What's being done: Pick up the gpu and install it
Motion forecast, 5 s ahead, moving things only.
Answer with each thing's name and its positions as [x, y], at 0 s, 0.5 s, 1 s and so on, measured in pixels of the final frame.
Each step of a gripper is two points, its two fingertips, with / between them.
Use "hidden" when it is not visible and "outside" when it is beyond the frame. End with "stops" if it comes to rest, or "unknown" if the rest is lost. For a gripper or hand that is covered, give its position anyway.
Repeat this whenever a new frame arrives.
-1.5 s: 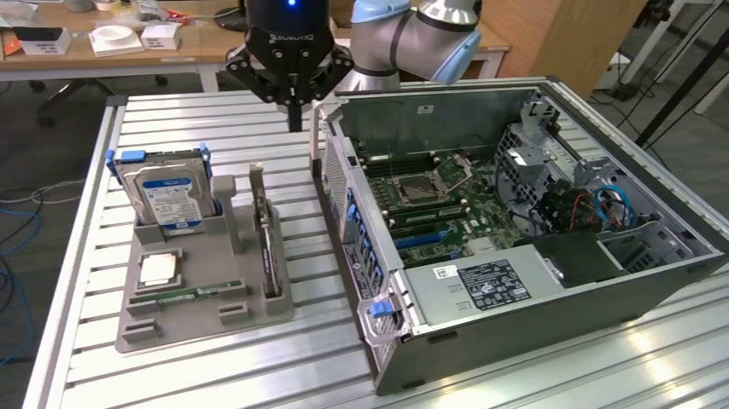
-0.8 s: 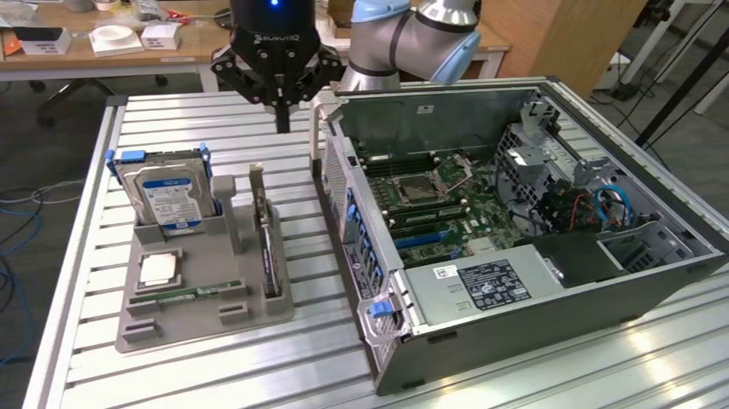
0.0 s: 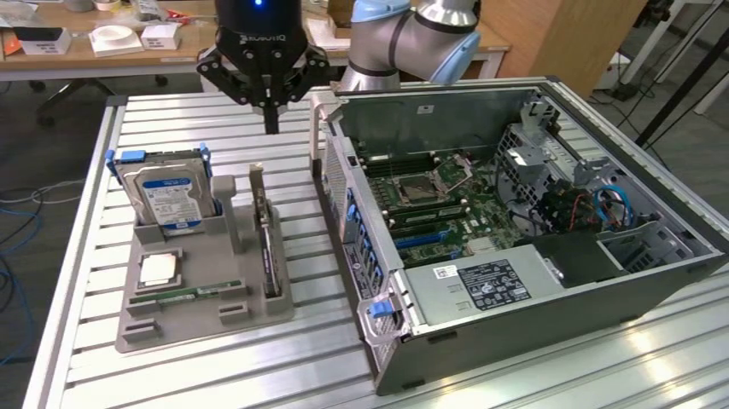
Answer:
gripper: [271, 131]/[270, 131] [264, 131]/[264, 131] [258, 132]/[258, 132] [253, 132]/[252, 132] [248, 133]/[248, 133] stops

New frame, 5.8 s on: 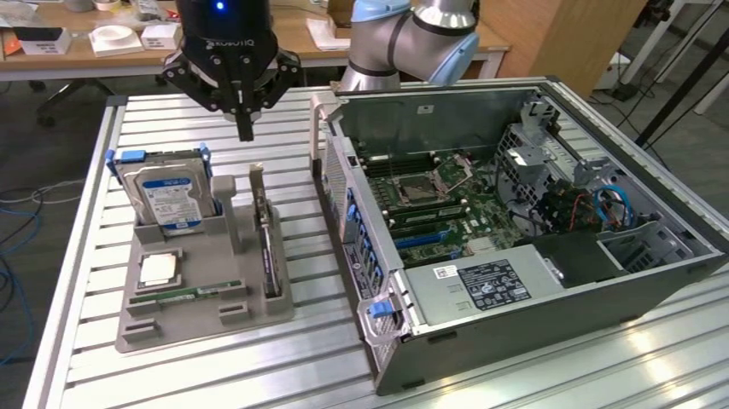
gripper: [247, 138]/[246, 138] [247, 140]/[246, 140] [247, 142]/[246, 142] [247, 144]/[247, 144] [248, 148]/[247, 148] [248, 151]/[248, 151] [249, 153]/[248, 153] [249, 154]/[248, 154] [249, 154]/[248, 154] [249, 154]/[248, 154] [256, 154]/[241, 155]

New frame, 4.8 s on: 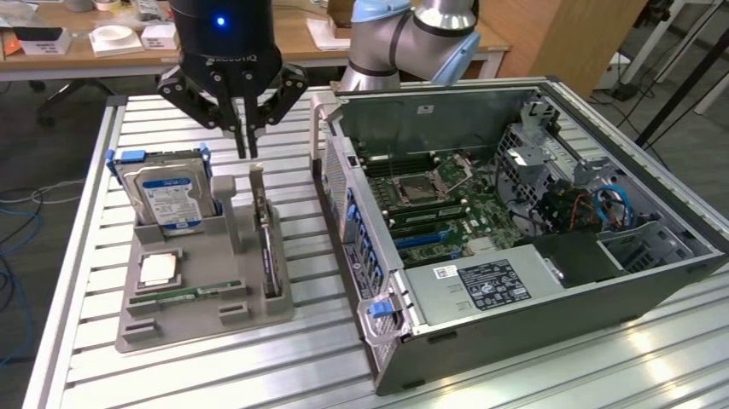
gripper: [252, 154]/[245, 155] [262, 153]/[235, 155] [269, 152]/[227, 155] [269, 152]/[227, 155] [269, 153]/[227, 156] [269, 155]/[228, 158] [270, 157]/[228, 160] [273, 160]/[232, 163] [275, 163]/[234, 166] stops

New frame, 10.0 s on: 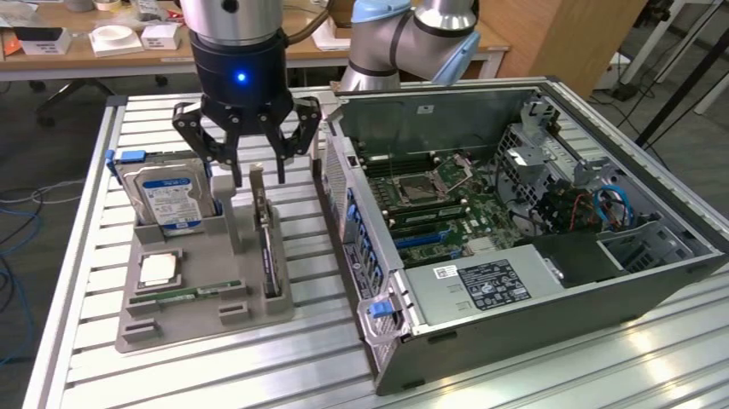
gripper: [280, 180]/[241, 183] [280, 182]/[241, 185] [280, 184]/[242, 187] [280, 185]/[242, 189] [280, 187]/[242, 190] [280, 188]/[242, 192] [280, 190]/[243, 193] stops

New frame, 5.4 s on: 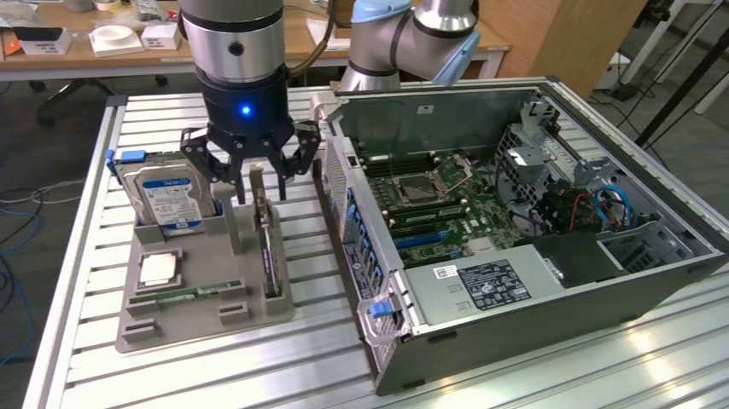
gripper: [281, 197]/[244, 200] [281, 198]/[244, 202] [281, 200]/[244, 203] [281, 201]/[245, 205] [281, 203]/[245, 206] [281, 205]/[245, 208] [281, 206]/[246, 209] [281, 207]/[246, 211] [282, 209]/[246, 213] [282, 213]/[247, 216] [283, 217]/[247, 221]

